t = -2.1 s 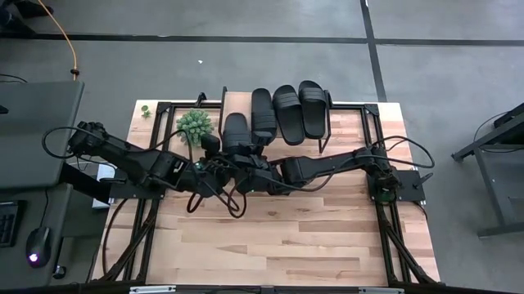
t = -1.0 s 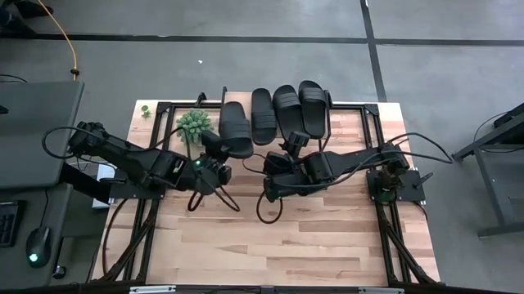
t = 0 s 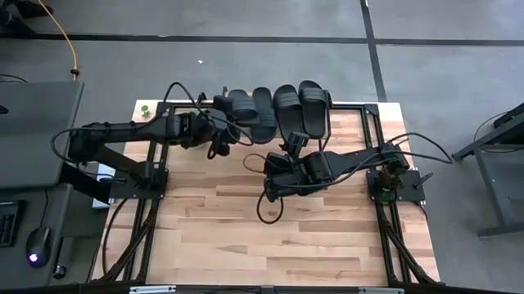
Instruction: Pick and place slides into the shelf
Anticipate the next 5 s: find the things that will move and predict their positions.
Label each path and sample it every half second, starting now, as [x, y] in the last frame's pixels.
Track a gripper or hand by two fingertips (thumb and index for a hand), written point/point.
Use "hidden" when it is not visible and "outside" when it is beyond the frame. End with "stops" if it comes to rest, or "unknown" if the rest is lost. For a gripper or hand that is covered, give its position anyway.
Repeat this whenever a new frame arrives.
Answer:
robot's left gripper: [239, 120]/[239, 122] [237, 118]/[236, 120] [234, 123]/[234, 125] [230, 126]/[229, 131] [232, 124]/[230, 135] [233, 126]/[232, 137] [234, 128]/[233, 142] [237, 133]/[235, 148] [240, 148]/[237, 166] [234, 179]/[227, 198] [219, 166]/[213, 186]

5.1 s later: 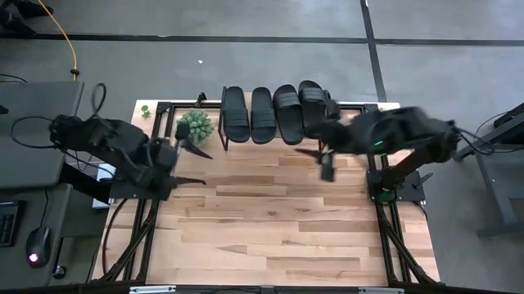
robot's left gripper: [214, 161]/[208, 182] [196, 145]/[192, 166] [203, 130]/[202, 149] [214, 138]/[211, 156] [216, 151]/[213, 167] [212, 154]/[209, 171] [214, 155]/[212, 171] [215, 158]/[212, 173] [214, 159]/[212, 174] [210, 159]/[208, 174] [207, 160]/[205, 175]
robot's right gripper: [292, 150]/[294, 134] [345, 134]/[344, 117] [352, 138]/[352, 123] [349, 157]/[347, 143] [343, 170]/[341, 157] [342, 172]/[341, 159] [341, 172]/[340, 159] [339, 171]/[338, 159] stops

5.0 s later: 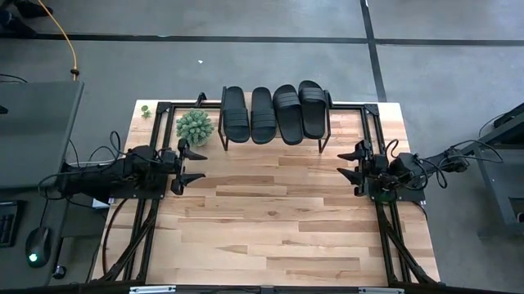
robot's right gripper: [336, 168]/[336, 156] [332, 170]/[333, 159] [330, 178]/[330, 166] [333, 192]/[330, 179] stops

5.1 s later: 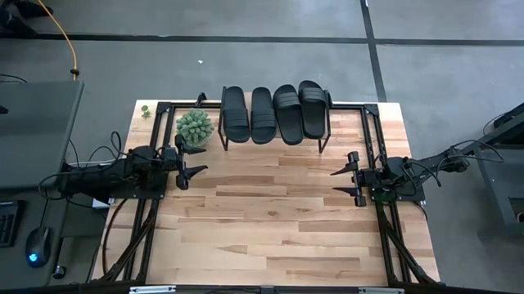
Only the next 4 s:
human hand: outside outside outside outside outside [13, 258]/[30, 238] [17, 251]/[33, 233] stops

